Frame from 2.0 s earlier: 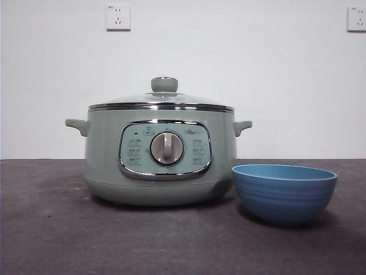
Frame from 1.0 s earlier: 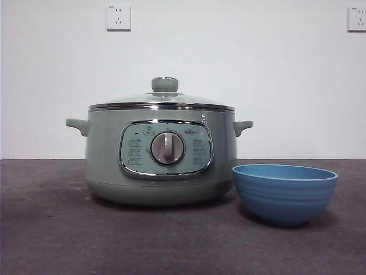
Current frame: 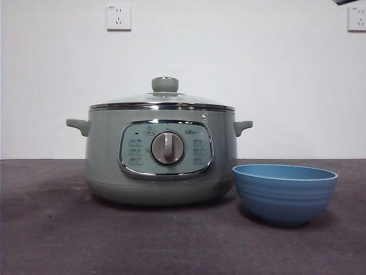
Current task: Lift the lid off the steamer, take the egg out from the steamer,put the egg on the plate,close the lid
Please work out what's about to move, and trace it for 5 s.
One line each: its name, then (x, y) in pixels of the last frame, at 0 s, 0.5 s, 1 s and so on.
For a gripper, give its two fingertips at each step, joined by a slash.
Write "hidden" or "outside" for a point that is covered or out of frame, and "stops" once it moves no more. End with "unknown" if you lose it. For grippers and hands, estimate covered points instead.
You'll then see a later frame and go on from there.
glass lid with green knob: (162, 99) (162, 99) (162, 99) (162, 99) (162, 99) (162, 97) (151, 56) (138, 9) hidden hidden hidden
left gripper: outside outside (132, 45)/(168, 28) (144, 75)/(178, 64) (151, 90)/(178, 87) (152, 90)/(178, 88) (152, 88)/(178, 85) outside outside outside outside
right gripper: (303, 0)/(335, 2) (303, 0)/(335, 5) (303, 0)/(335, 5) (303, 0)/(335, 5) (303, 0)/(335, 5) (303, 0)/(335, 5) (295, 0)/(328, 6) (246, 2)/(284, 21) (177, 30)/(222, 64) (146, 125)/(199, 139) (148, 145)/(182, 152)

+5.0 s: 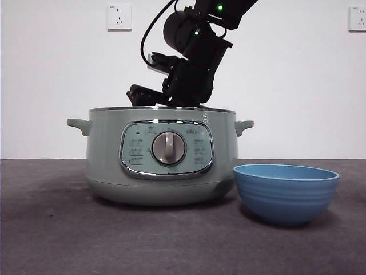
glass lid with green knob: hidden hidden hidden hidden hidden hidden (111, 10) (137, 49) (157, 86) (160, 95) (161, 98)
brown egg: hidden hidden (214, 9) (303, 21) (285, 153) hidden hidden hidden hidden hidden hidden
left gripper: outside outside outside outside outside outside outside (127, 28)/(156, 26) (149, 69)/(175, 70) (151, 86)/(177, 84) (151, 90)/(178, 87)
right gripper: (148, 144)/(182, 152) (153, 147)/(176, 151) (194, 12)/(223, 21) (280, 27)/(314, 30) (262, 163)/(291, 166) (262, 198)/(292, 202) (262, 186)/(299, 194) (276, 10)/(307, 29) outside outside outside

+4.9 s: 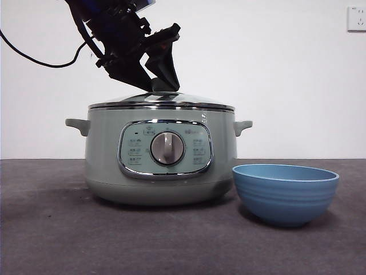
left gripper: (152, 91)/(178, 89) (149, 88)/(180, 83) (141, 68)/(177, 58) (133, 38)/(170, 24) outside outside outside outside outside outside outside

